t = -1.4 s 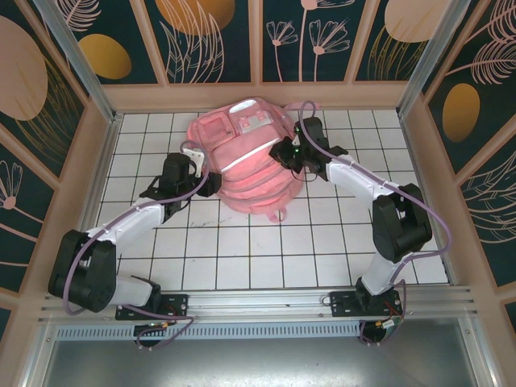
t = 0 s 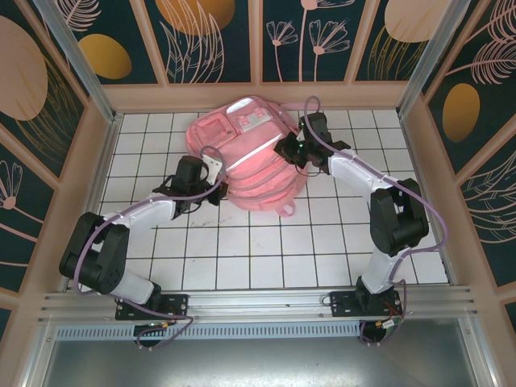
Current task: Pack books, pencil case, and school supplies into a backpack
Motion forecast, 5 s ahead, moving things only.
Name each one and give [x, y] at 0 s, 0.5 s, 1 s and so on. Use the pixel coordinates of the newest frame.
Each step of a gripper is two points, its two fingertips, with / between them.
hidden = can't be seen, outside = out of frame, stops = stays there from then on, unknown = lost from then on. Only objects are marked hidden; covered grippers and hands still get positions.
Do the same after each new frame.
pink backpack: [248, 154] [245, 155] [245, 155] [246, 154] [247, 154] [247, 154] [248, 153] [249, 153] [258, 159] [266, 165] [264, 164]
robot's left gripper: [217, 182]/[218, 182] [234, 188]/[234, 188] [253, 176]/[263, 178] [220, 168]/[235, 165] [206, 177]/[218, 168] [220, 174]/[226, 164] [221, 173]/[225, 166] [227, 168]/[227, 168] [225, 170]/[225, 169] [201, 162]/[209, 153] [209, 175]/[213, 166]
robot's right gripper: [277, 147]/[279, 148] [278, 147]/[279, 148] [277, 149]/[284, 154] [272, 169]/[284, 169] [256, 182]/[263, 179] [261, 179]/[261, 179] [264, 176]/[264, 176] [284, 163]/[285, 163] [287, 163]/[287, 163] [264, 181]/[264, 181] [259, 181]/[259, 181]

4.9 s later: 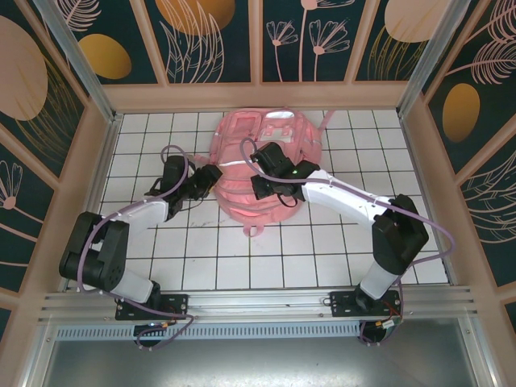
robot's left gripper: [206, 178]/[211, 168] [214, 171]/[214, 170] [220, 169]/[220, 168] [220, 169]/[220, 169] [219, 168]/[219, 167] [203, 168]/[214, 157] [123, 166]/[144, 142] [107, 192]/[131, 171] [120, 186]/[147, 171] [125, 185]/[153, 173] [120, 186]/[147, 172]
robot's right gripper: [259, 181]/[259, 181] [262, 181]/[263, 181] [281, 172]/[281, 172] [298, 166]/[298, 165] [299, 159]/[299, 159] [307, 144]/[328, 137] [373, 136]/[404, 146] [367, 172]/[395, 182] [355, 174]/[383, 180] stops

